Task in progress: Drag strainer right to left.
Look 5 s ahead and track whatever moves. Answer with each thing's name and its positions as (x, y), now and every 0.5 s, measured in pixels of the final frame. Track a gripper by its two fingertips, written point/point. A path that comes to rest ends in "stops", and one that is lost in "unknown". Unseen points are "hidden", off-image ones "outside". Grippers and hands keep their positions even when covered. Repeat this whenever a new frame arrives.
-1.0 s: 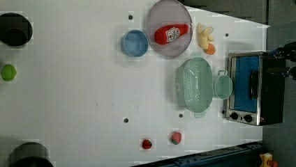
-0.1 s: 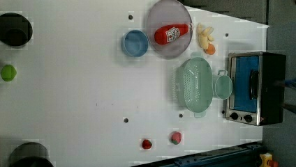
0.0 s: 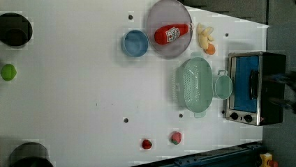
green oval strainer: (196, 85) (196, 85) (196, 85) (193, 85) (187, 84) (184, 85) (180, 88) (169, 93) (157, 94) (145, 93) (135, 92)
black robot gripper: (263, 78)/(269, 100) (201, 83)/(207, 101) (185, 77)/(187, 96) (182, 78)/(184, 98) (176, 77)/(178, 99) (173, 80)/(176, 102) (170, 80)/(171, 103) (156, 85)/(157, 109) (144, 85)/(145, 110) (131, 82)/(132, 108) (120, 80)/(121, 106)

